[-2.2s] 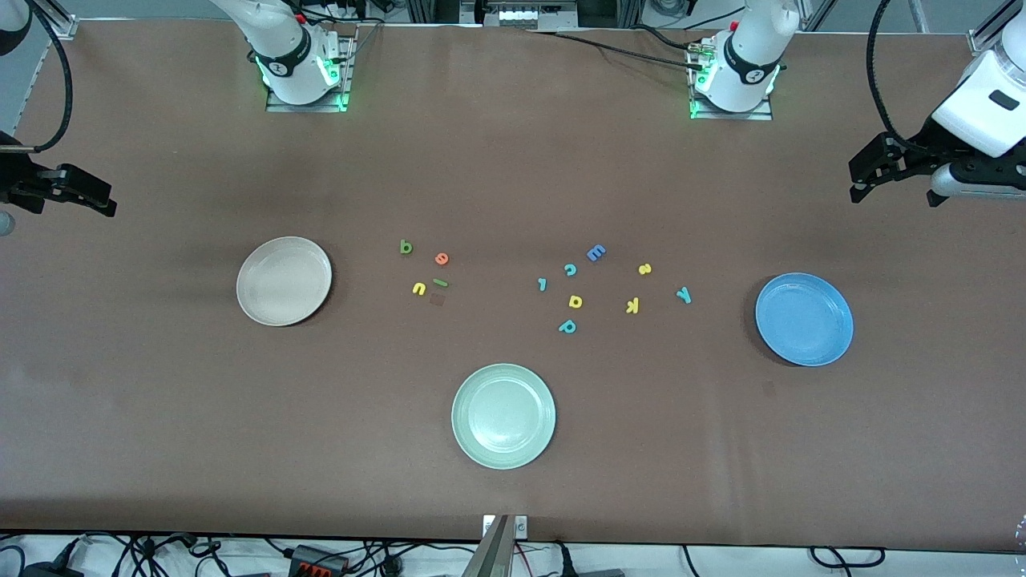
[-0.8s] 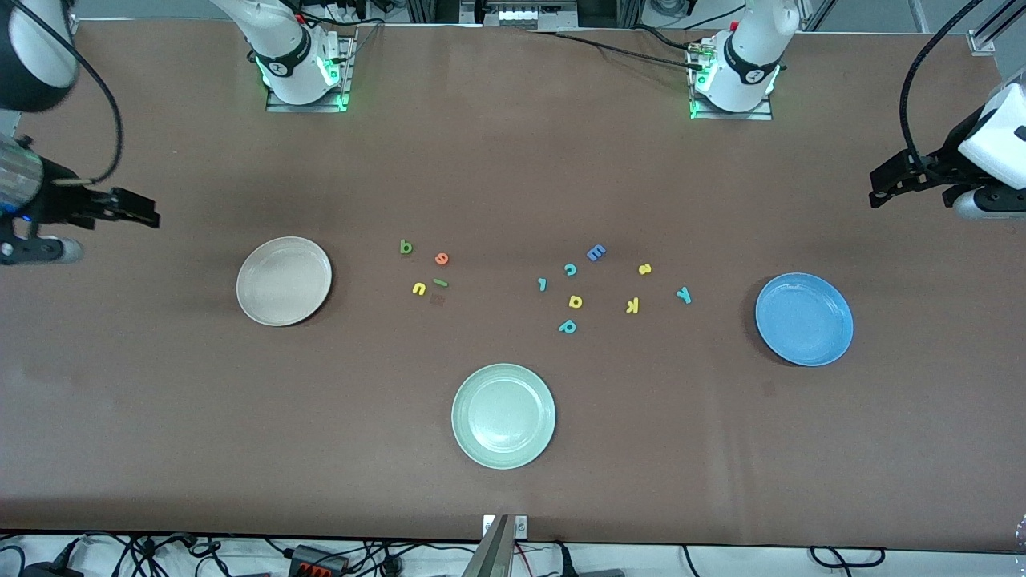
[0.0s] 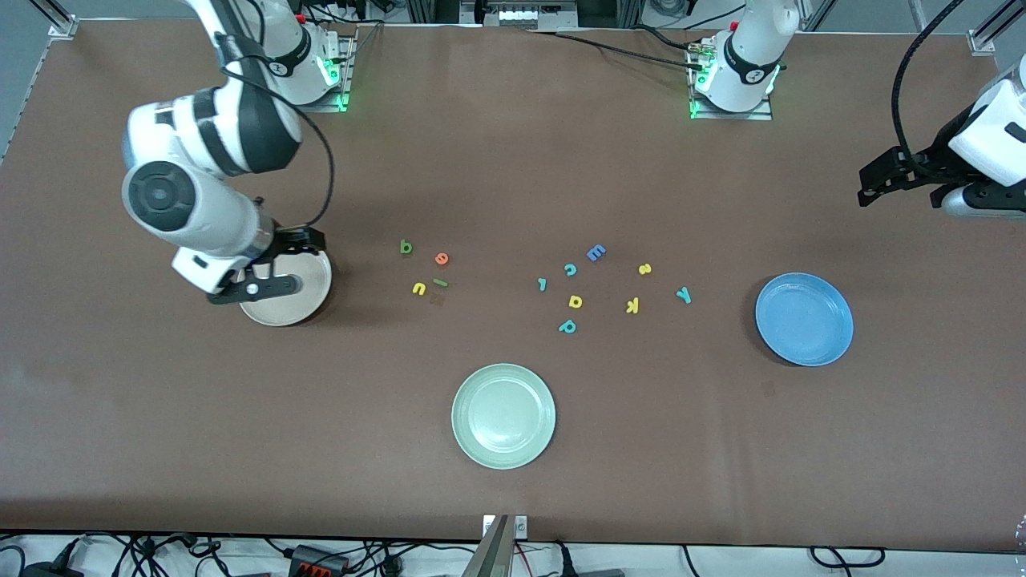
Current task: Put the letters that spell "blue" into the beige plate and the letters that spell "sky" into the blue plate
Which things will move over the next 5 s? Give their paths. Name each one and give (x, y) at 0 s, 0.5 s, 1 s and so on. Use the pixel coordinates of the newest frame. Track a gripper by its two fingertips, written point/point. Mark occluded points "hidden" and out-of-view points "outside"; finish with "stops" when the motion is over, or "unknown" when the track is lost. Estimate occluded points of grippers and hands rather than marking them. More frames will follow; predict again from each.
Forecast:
robot's left gripper: (861, 201)/(927, 203) (862, 201)/(928, 203) (832, 215)/(893, 218) (755, 264)/(806, 271) (678, 293)/(722, 304) (633, 293)/(675, 300) (618, 297)/(657, 305) (623, 303)/(647, 307) (629, 307)/(639, 309) (692, 309)/(703, 310) (783, 310)/(794, 312)
robot's right gripper: (264, 259)/(314, 251) (322, 271)/(368, 262) (352, 278)/(395, 268) (370, 266)/(411, 260) (382, 253)/(423, 251) (386, 248)/(420, 247) (397, 246)/(418, 246) (403, 246)/(414, 246) (356, 275)/(367, 276) (272, 283)/(284, 283) (271, 289)/(305, 288)

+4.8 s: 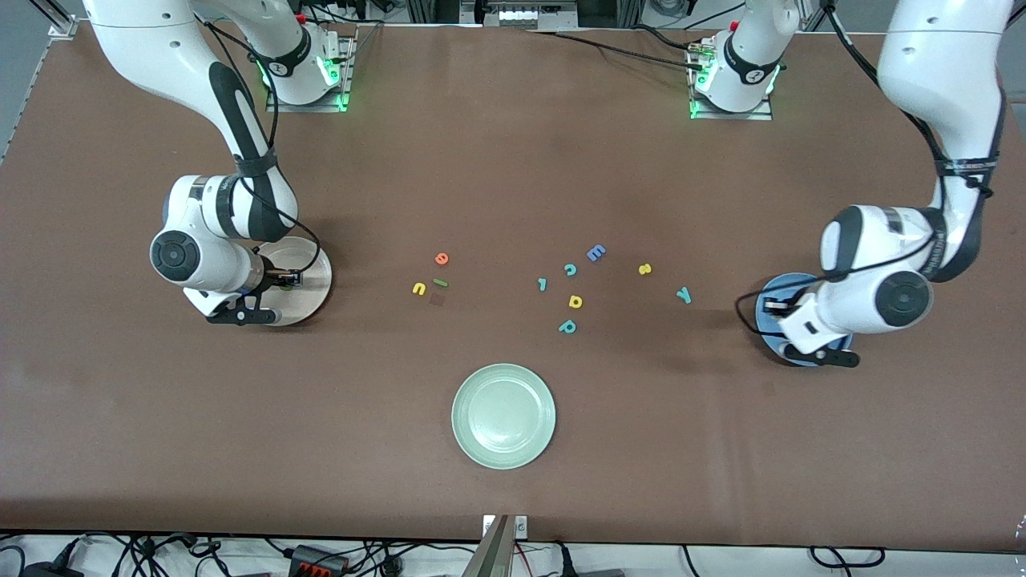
green letter l: (441, 284) (441, 284) hidden hidden hidden hidden hidden hidden hidden hidden (298, 268)
teal letter y: (683, 295) (683, 295) (683, 295) (683, 295) hidden hidden hidden hidden hidden (704, 292) hidden
robot's left gripper: (771, 311)/(782, 312) (772, 311)/(792, 313) (723, 300)/(766, 300) (688, 298)/(728, 291) (675, 298)/(712, 291) (676, 299)/(701, 295) (681, 298)/(693, 296) (684, 298)/(691, 297) (684, 298)/(691, 297) (691, 297)/(698, 296) (752, 304)/(759, 304)
robot's right gripper: (272, 282)/(295, 282) (318, 303)/(363, 293) (402, 293)/(433, 274) (435, 287)/(453, 274) (435, 290)/(449, 278) (436, 291)/(447, 282) (430, 296)/(434, 294) (306, 304)/(310, 302) (295, 272)/(299, 271) (302, 283)/(333, 275) (407, 257)/(448, 251)

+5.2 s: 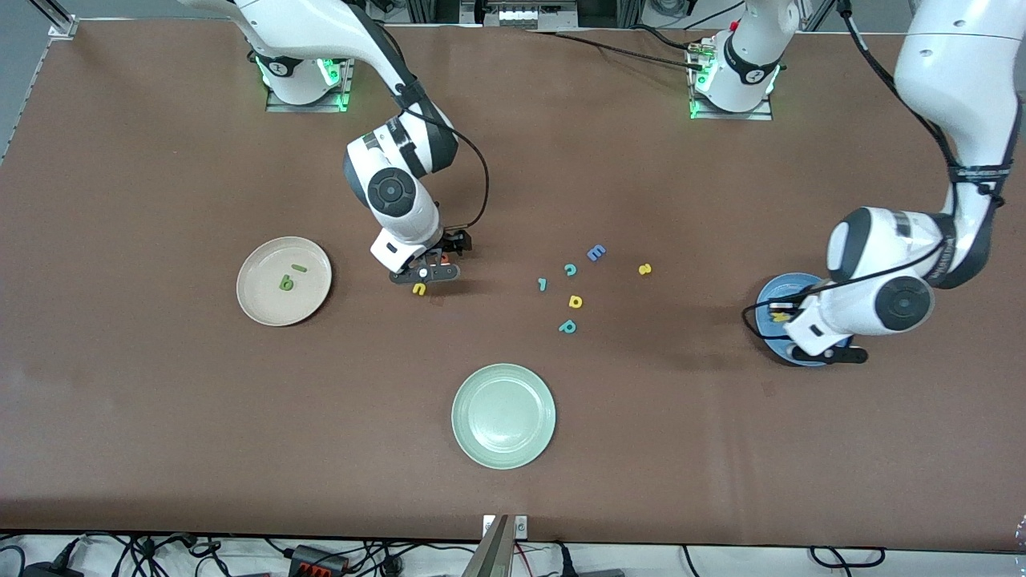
orange letter e: (443, 258) (443, 258) (443, 258) hidden hidden hidden hidden hidden (271, 276) stops
robot's left gripper: (781, 307)/(788, 307) (797, 307)/(814, 309) (734, 295)/(777, 297) (655, 280)/(696, 276) (619, 271)/(658, 265) (625, 270)/(657, 265) (635, 272)/(659, 270) (640, 273)/(652, 271) (680, 281)/(693, 279) (765, 301)/(779, 303) (802, 322)/(814, 326)
robot's right gripper: (417, 256)/(458, 252) (425, 263)/(459, 262) (432, 259)/(461, 259) (437, 264)/(449, 265) (347, 282)/(361, 282) (274, 273)/(286, 271) (257, 274)/(272, 272) (269, 297)/(310, 286) (357, 299)/(396, 278) (387, 283)/(419, 281) (404, 281)/(432, 286)

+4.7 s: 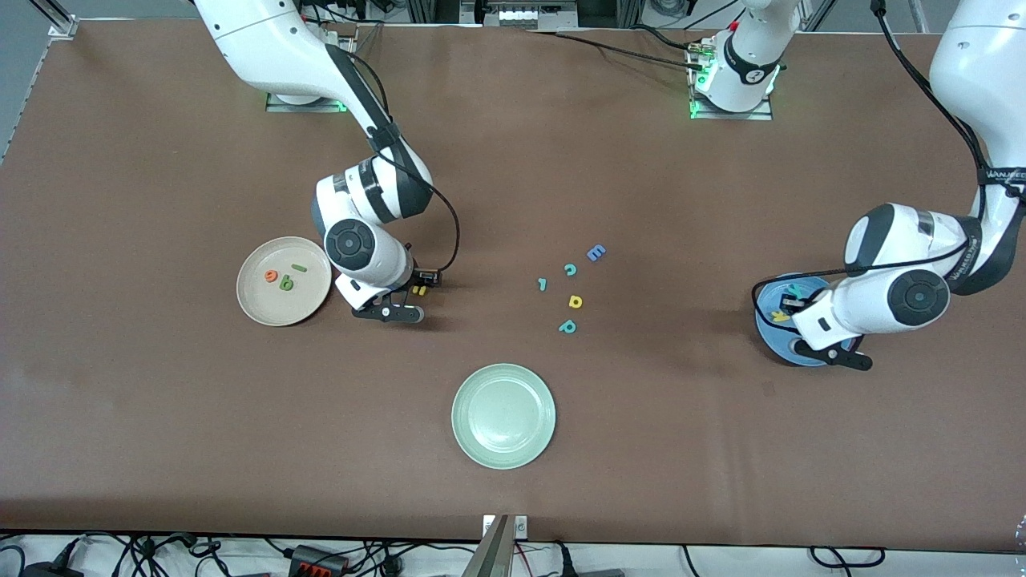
yellow letter u: (418, 288) (418, 288) (418, 288) hidden hidden hidden hidden hidden hidden hidden (316, 274)
robot's left gripper: (789, 310)/(802, 313) (803, 322)/(817, 327) (787, 315)/(829, 329) (814, 300)/(865, 315) (828, 271)/(884, 288) (851, 242)/(914, 252) (859, 233)/(926, 238) (859, 223)/(924, 227) stops
robot's right gripper: (399, 281)/(429, 283) (407, 280)/(435, 286) (408, 279)/(434, 286) (410, 282)/(429, 287) (410, 285)/(429, 291) (411, 287)/(427, 291) (413, 288)/(424, 291) (389, 296)/(400, 299) (304, 279)/(316, 281) (297, 259)/(309, 261) (270, 271)/(313, 278)

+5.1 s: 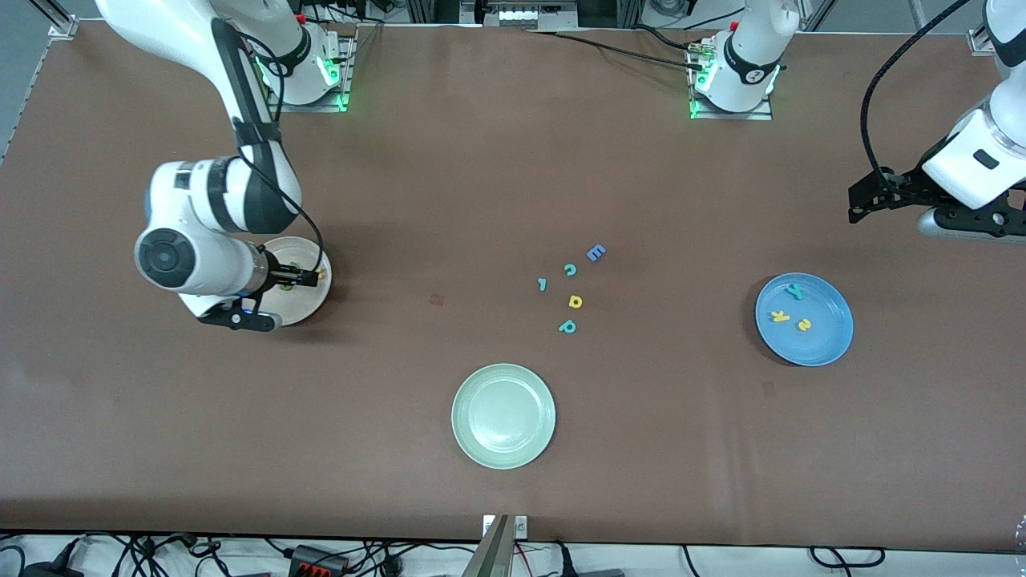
robot's right gripper: (264, 272)/(309, 279) (215, 285)/(266, 292) (131, 286)/(188, 291) (3, 245)/(69, 250) (43, 240)/(105, 243) (61, 218)/(121, 221) stops

